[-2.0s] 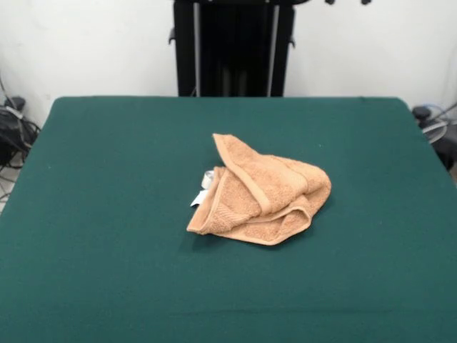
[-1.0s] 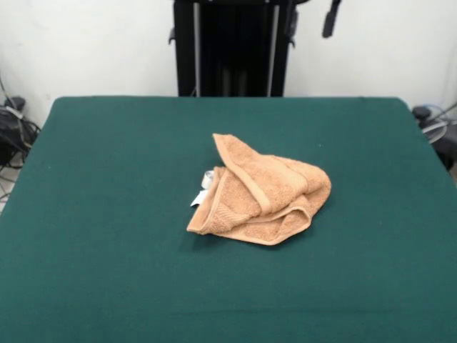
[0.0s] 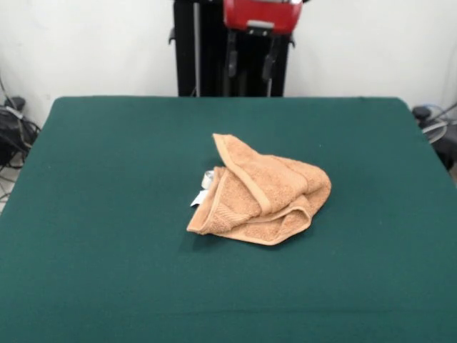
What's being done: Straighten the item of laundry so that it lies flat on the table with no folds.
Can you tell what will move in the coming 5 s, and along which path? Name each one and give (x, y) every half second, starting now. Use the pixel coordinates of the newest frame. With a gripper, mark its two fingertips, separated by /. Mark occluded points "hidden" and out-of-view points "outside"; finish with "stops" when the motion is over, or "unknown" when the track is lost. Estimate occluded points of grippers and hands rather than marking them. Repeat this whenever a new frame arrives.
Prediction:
gripper: (265, 78)/(238, 75) (253, 102)/(227, 100) (256, 122)/(231, 122) (259, 130)/(235, 130) (261, 131)/(237, 132) (267, 129)/(243, 130) (262, 122)/(239, 123) (250, 121)/(227, 120) (236, 121)/(213, 120) (228, 125)/(207, 124) (242, 131)/(222, 132)

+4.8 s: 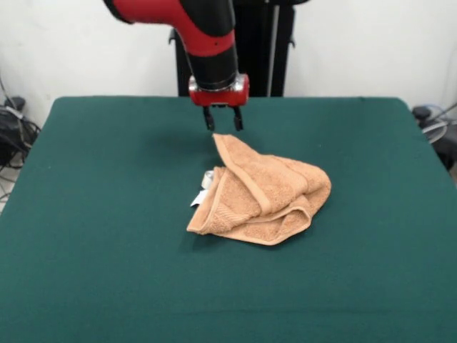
gripper: (236, 129)/(216, 129) (253, 135)/(232, 138) (254, 135)/(234, 138) (256, 136)/(236, 139) (265, 142)/(244, 146) (264, 143)/(243, 147) (268, 143)/(247, 148) (260, 143)/(238, 148) (244, 143)/(222, 147) (235, 144)/(213, 147) (235, 147)/(213, 150)

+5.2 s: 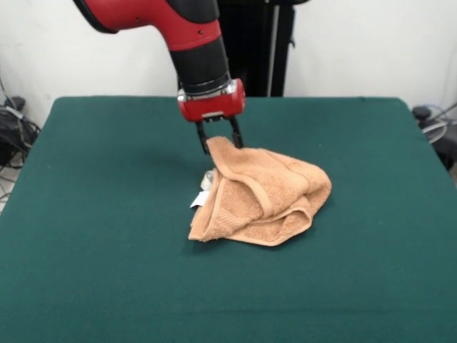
gripper: (239, 149)/(217, 153) (246, 151)/(223, 156) (248, 146)/(225, 152) (244, 134)/(220, 140) (237, 132)/(213, 138) (244, 134)/(221, 140) (245, 134)/(222, 140) (237, 132)/(214, 138) (234, 132)/(211, 137) (232, 136)/(208, 141) (226, 139)/(202, 143)

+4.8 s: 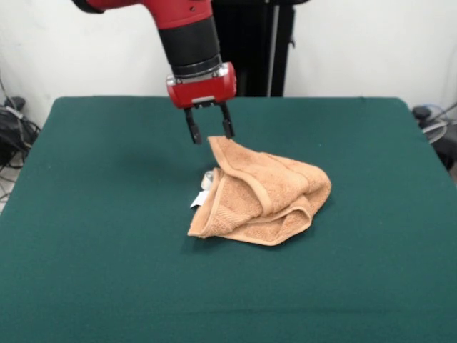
gripper: (230, 137)/(207, 142) (226, 139)/(202, 143) (222, 139)/(198, 142) (230, 143)/(208, 147) (240, 146)/(218, 150) (240, 146)/(218, 150) (232, 145)/(210, 150) (230, 146)/(211, 149) (213, 148)/(213, 148) stops

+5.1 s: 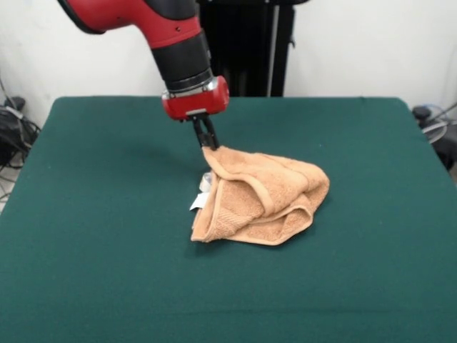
orange towel: (258, 197) (258, 193) (258, 189) (256, 188) (254, 186) (253, 183) (247, 179) (243, 179) stops
gripper: (214, 149)/(214, 149) (221, 139)/(221, 139) (225, 120)/(225, 120) (217, 115)/(217, 115) (216, 113)/(216, 113) (220, 102)/(220, 102) (209, 98)/(209, 98) (197, 104)/(197, 104) (196, 110)/(196, 110) (200, 112)/(200, 112) (202, 113)/(202, 113)

